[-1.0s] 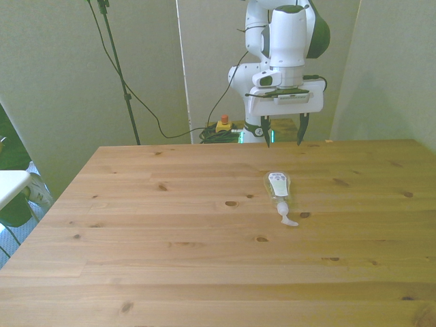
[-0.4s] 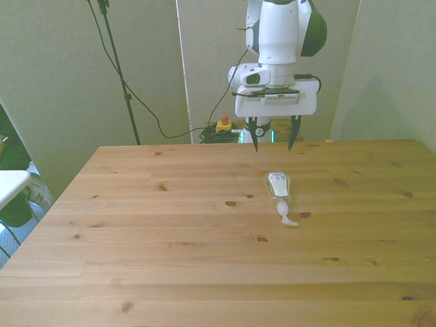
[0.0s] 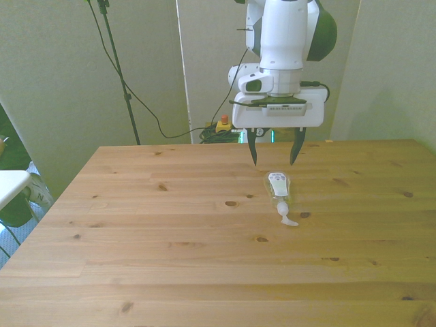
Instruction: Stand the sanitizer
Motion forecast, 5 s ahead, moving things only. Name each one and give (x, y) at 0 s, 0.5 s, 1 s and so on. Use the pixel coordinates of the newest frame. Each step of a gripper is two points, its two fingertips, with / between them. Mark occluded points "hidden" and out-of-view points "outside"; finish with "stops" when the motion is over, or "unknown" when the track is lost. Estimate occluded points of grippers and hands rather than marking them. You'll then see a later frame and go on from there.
clear sanitizer pump bottle: (279, 196) (279, 196) (279, 196) (279, 196) (279, 196) (278, 196) (274, 197) (260, 205) (253, 216) (246, 226) (245, 230)
robot gripper: (255, 166)/(291, 165) (271, 194)/(307, 194) (270, 217)/(305, 218) (269, 222)/(302, 223) (274, 223)/(294, 222) (272, 220)/(284, 220) (264, 215)/(271, 217) (240, 206)/(246, 210) (235, 201)/(240, 208) (231, 196)/(234, 206) (234, 196)/(235, 207)

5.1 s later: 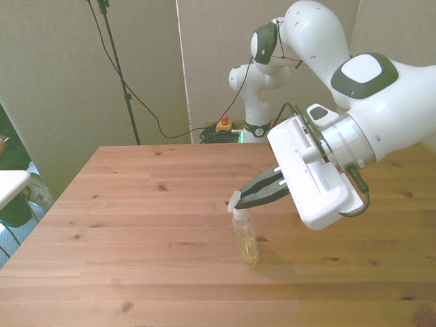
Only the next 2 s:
robot gripper: (235, 196)/(236, 208) (236, 201)/(239, 216) (236, 201)/(242, 223) (242, 200)/(258, 237) (249, 204)/(277, 245)

